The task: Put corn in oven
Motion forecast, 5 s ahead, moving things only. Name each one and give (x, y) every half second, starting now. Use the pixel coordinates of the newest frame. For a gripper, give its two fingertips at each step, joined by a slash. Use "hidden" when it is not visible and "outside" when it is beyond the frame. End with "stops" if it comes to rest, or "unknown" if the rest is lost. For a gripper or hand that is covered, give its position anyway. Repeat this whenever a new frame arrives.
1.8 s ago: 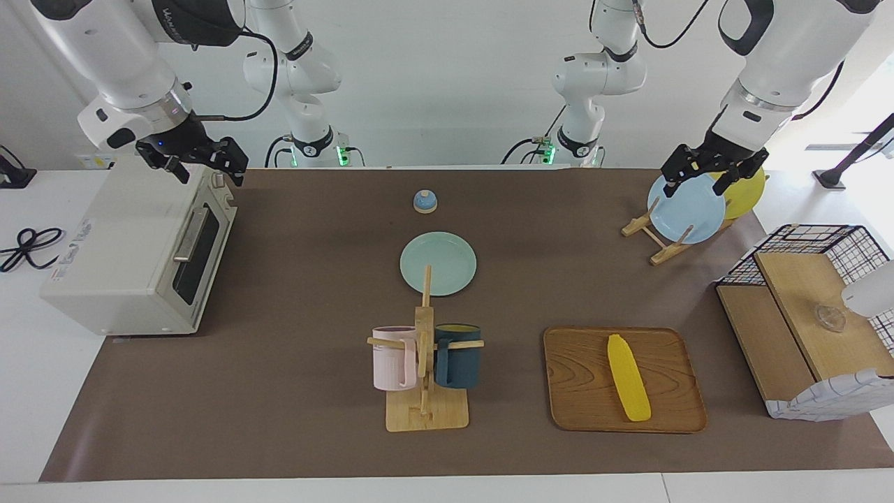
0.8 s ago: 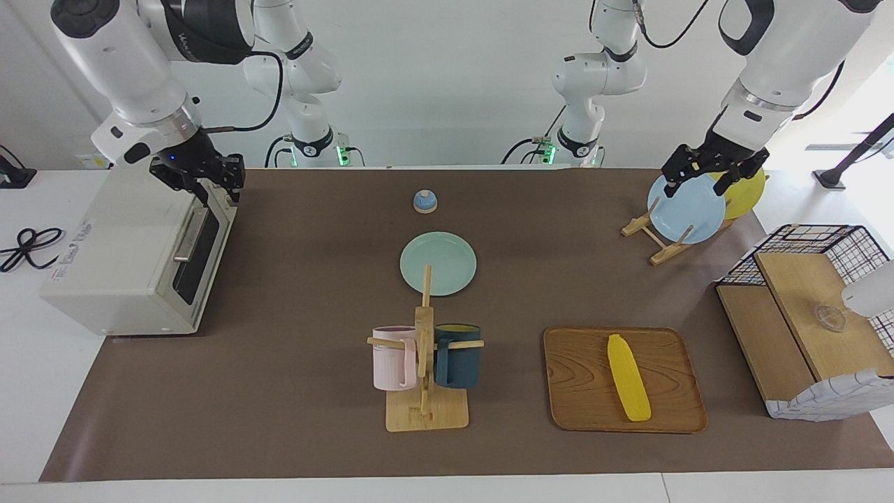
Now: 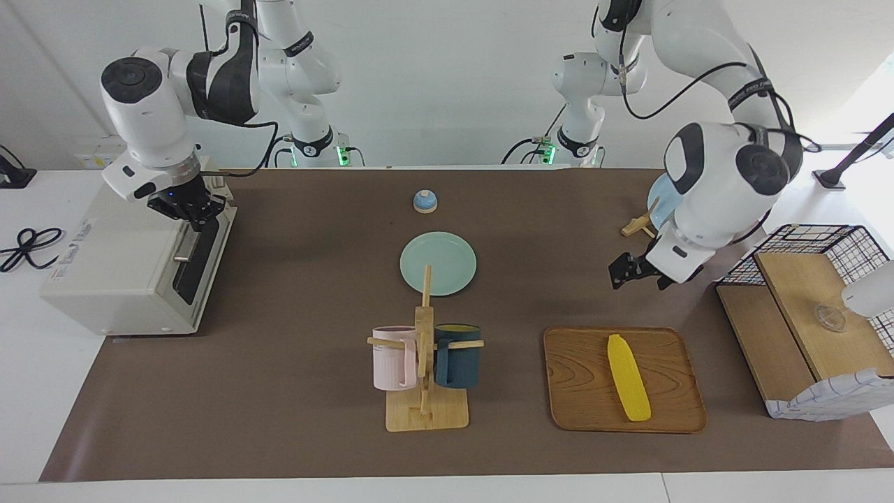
yellow corn cob: (629, 377) (629, 377) (631, 377) (632, 377) (633, 377) (634, 362) (527, 270) (458, 238) (438, 249) (437, 258) (433, 260)
oven door with glass window: (201, 256) (201, 256) (201, 256) (204, 256) (212, 257) (227, 264) (239, 272) stops
robot's left gripper: (618, 288)/(660, 287) (602, 347)/(643, 349) (622, 371)/(665, 371) (617, 383)/(658, 383) (620, 391)/(652, 391) (623, 377)/(646, 376) (528, 271)/(552, 269) (438, 243)/(460, 243) (423, 266)/(443, 266) (424, 268)/(444, 269) (419, 266)/(455, 267)
robot's right gripper: (197, 228)/(197, 228) (195, 231)/(195, 231) (191, 230)/(191, 230) (194, 231)/(194, 231) (223, 237)/(224, 237) (256, 253)/(257, 253) (277, 271)/(277, 271) (284, 284)/(284, 284) (273, 280)/(273, 280) (265, 253)/(270, 252) (243, 205)/(282, 200)

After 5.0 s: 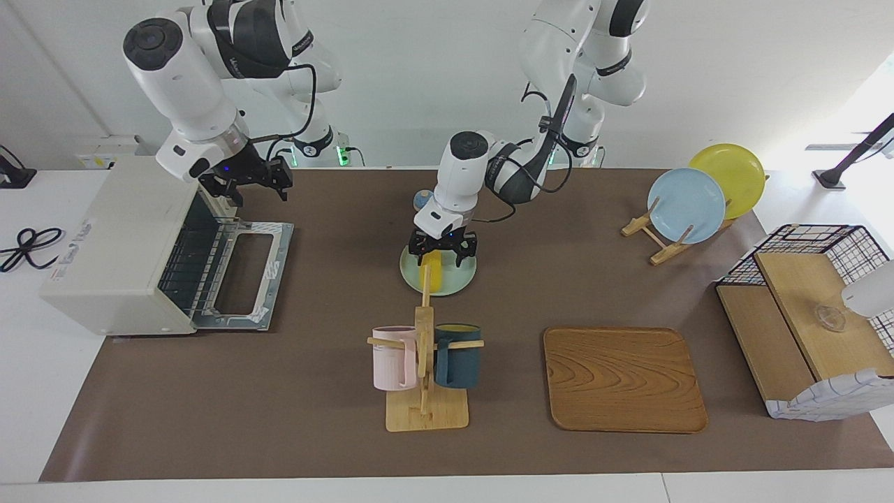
yellow corn cob: (433, 260) (433, 260) (433, 260) (433, 260) (433, 260) (433, 260) (429, 260) (411, 262) (358, 269) (286, 272) (233, 263)
pale green plate: (437, 263) (437, 263) (437, 263) (437, 263) (437, 263) (437, 263) (434, 263) (419, 265) (364, 270) (291, 272) (238, 264)
robot's left gripper: (420, 267)/(455, 267) (475, 261)/(514, 259) (582, 264)/(622, 257) (626, 219)/(668, 214) (637, 183)/(681, 179) (659, 196)/(705, 193) (667, 215)/(712, 212) (660, 214)/(706, 212) (656, 207)/(702, 205) (654, 202)/(699, 200) (654, 200)/(699, 197)
robot's right gripper: (242, 203)/(282, 198) (259, 198)/(305, 193) (331, 199)/(376, 197) (435, 221)/(474, 221) (457, 249)/(491, 248) (460, 257)/(479, 256) (461, 256)/(472, 256) (456, 258)/(457, 258) (413, 259)/(414, 259) (330, 263)/(331, 263) (277, 255)/(278, 255)

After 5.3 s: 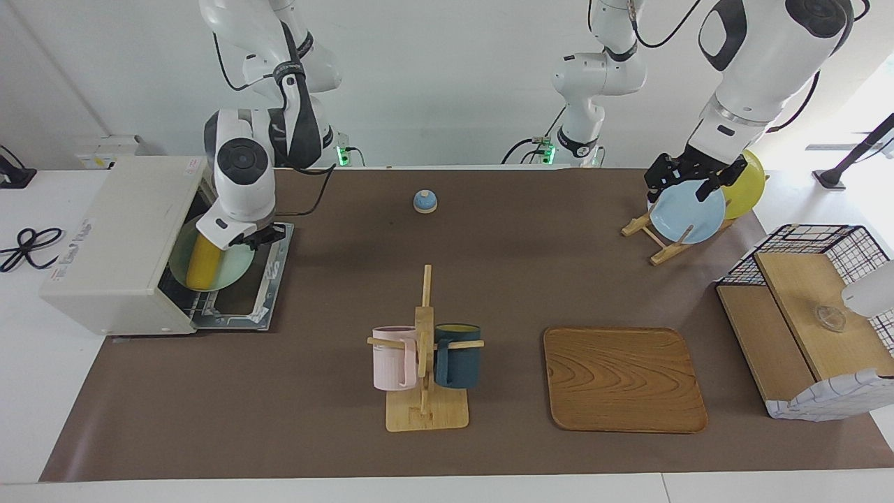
yellow corn cob: (207, 254) (194, 251) (186, 251) (187, 251) (189, 251) (189, 251) (189, 251) (189, 251) (187, 251) (182, 249) hidden
pale green plate: (212, 254) (200, 253) (191, 253) (192, 251) (194, 251) (194, 251) (194, 251) (194, 251) (192, 251) (178, 249) (169, 247)
oven door with glass window: (243, 275) (243, 275) (243, 275) (243, 275) (243, 275) (243, 275) (243, 275) (243, 275) (242, 274) (229, 266) (211, 258)
robot's right gripper: (252, 247)/(254, 247) (241, 247)/(242, 247) (222, 247)/(226, 247) (217, 250)/(240, 250) (279, 253)/(280, 253) (305, 256)/(305, 256) (303, 250)/(303, 250) (298, 245)/(298, 245) (291, 242)/(292, 242) (262, 225)/(262, 225) (232, 211)/(232, 211)

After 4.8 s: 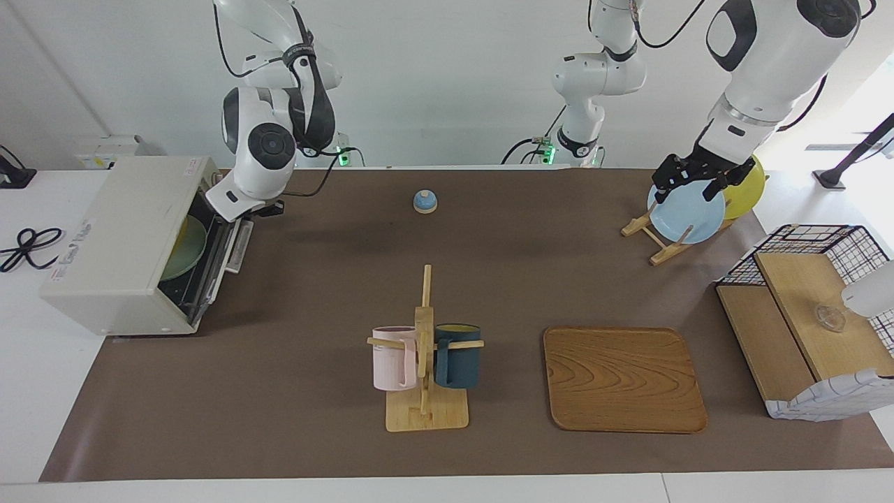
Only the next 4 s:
robot's right gripper: (245, 216)/(246, 216) (204, 201)/(204, 201) (203, 195)/(204, 195) (202, 175)/(220, 175) (189, 173)/(240, 169) (192, 171)/(243, 166) (190, 169)/(242, 168) (193, 176)/(244, 176) (191, 176)/(242, 176)

